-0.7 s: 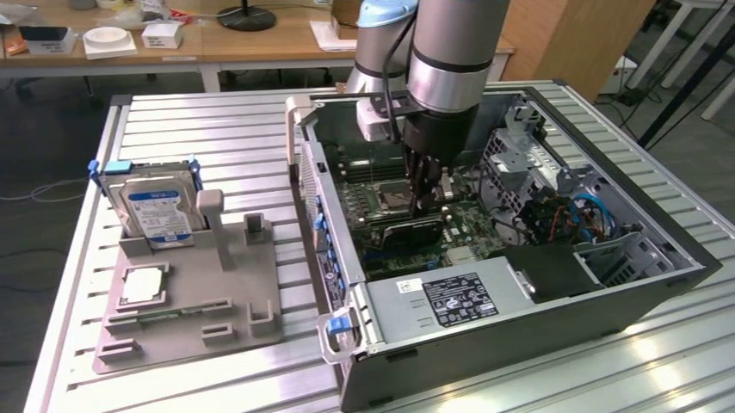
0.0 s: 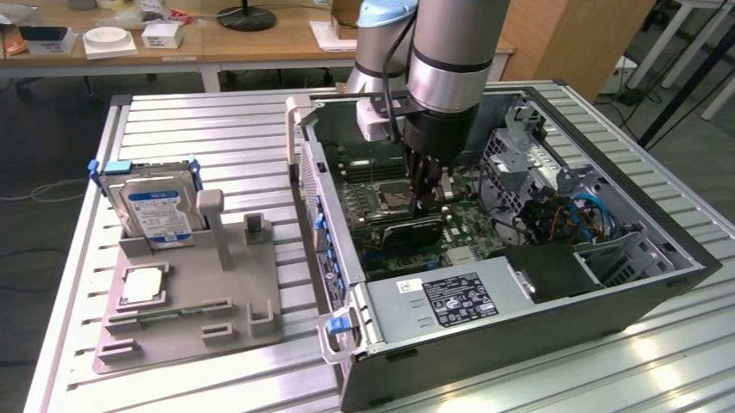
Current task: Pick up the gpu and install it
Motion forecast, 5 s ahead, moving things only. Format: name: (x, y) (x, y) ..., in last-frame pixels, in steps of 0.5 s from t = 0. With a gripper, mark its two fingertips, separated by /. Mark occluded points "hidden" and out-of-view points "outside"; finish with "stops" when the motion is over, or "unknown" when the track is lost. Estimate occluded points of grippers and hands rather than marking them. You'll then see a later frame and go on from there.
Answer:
gripper: (417, 214)/(417, 214) (416, 215)/(417, 215) (415, 218)/(416, 218) (411, 222)/(411, 223) stops

